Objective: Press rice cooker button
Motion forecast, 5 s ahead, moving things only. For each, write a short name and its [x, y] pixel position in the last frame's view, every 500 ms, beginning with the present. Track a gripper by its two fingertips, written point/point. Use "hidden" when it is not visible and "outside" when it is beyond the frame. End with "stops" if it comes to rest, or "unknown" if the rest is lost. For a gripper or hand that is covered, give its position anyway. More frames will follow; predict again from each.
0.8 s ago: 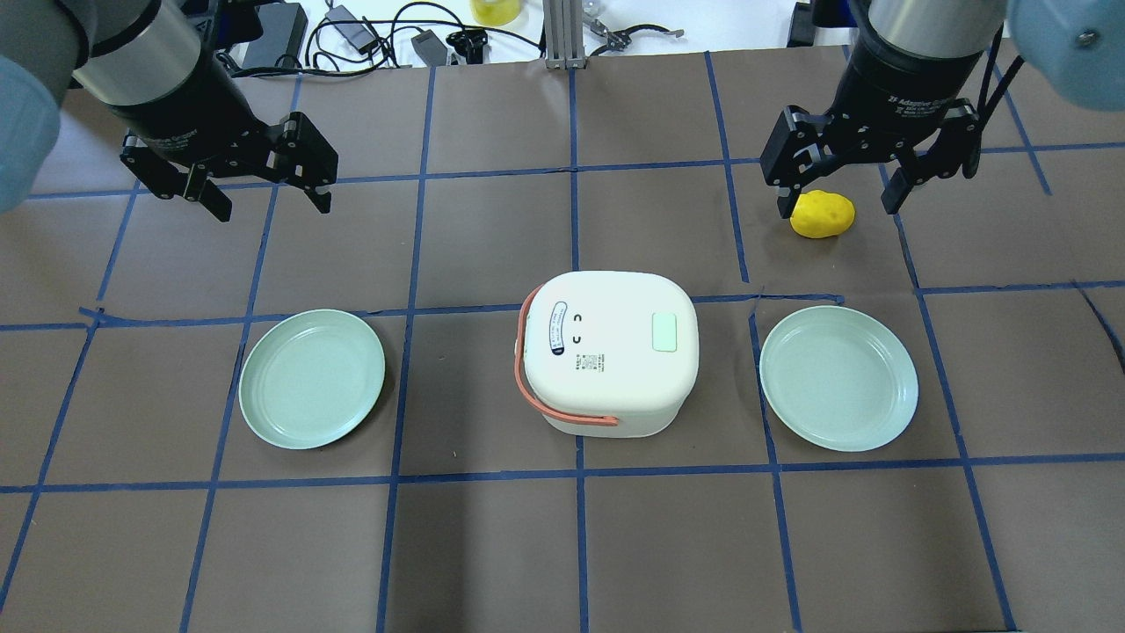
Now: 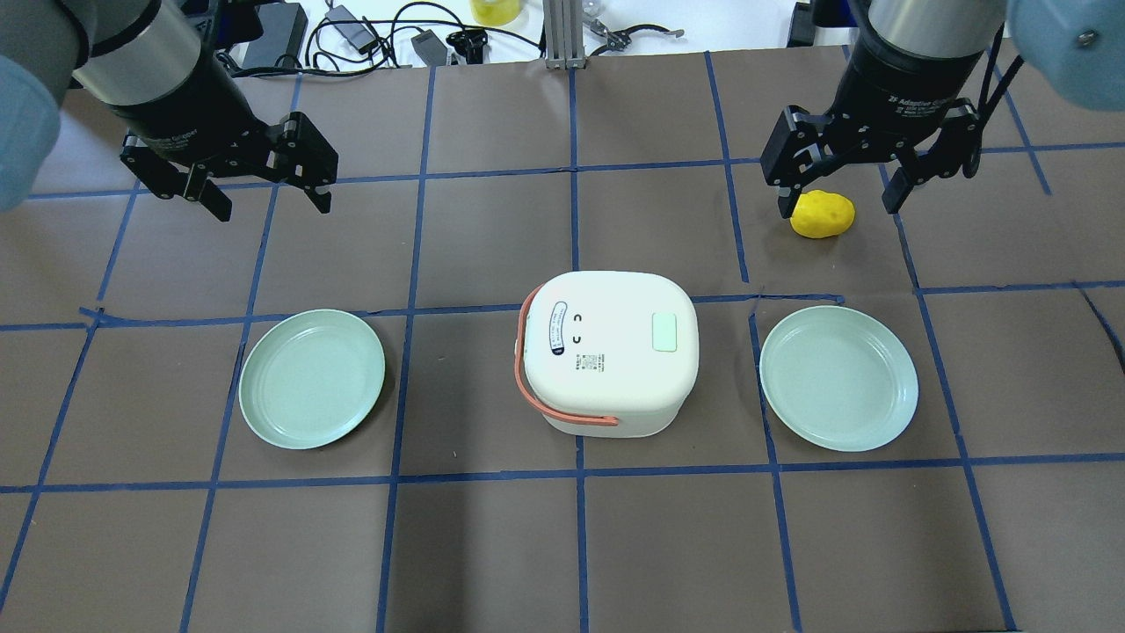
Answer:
robot's right gripper: [787, 206]/[884, 202] [780, 193]/[875, 188] [784, 192]/[880, 187] [780, 197]/[875, 194] [771, 219]/[841, 222] [754, 260]/[756, 260] [716, 292]/[716, 292] [681, 322]/[681, 322] [670, 343]/[670, 343] [664, 346]/[664, 346] [663, 351]/[663, 351]

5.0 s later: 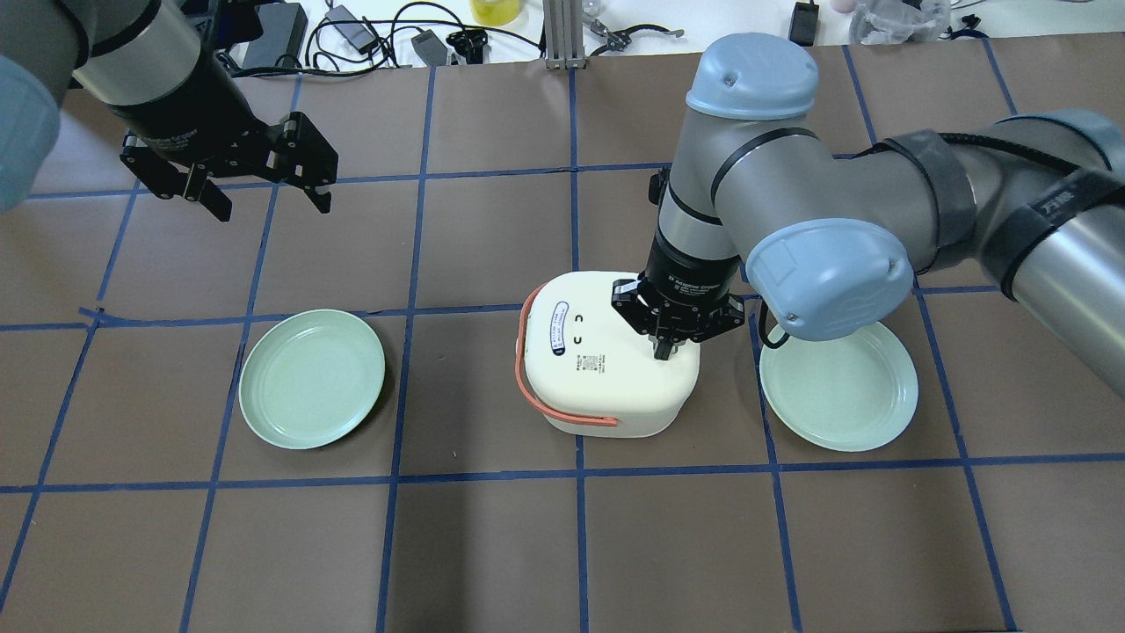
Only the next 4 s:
white rice cooker lid: [612, 343] [611, 340] [604, 322] [557, 306] [531, 297] stops
robot's right gripper: [663, 351]/[663, 351] [662, 334]/[663, 335] [646, 262]/[704, 275] [683, 200]/[772, 217] [734, 186]/[828, 195] [793, 186]/[890, 189] [805, 194]/[904, 196] stops

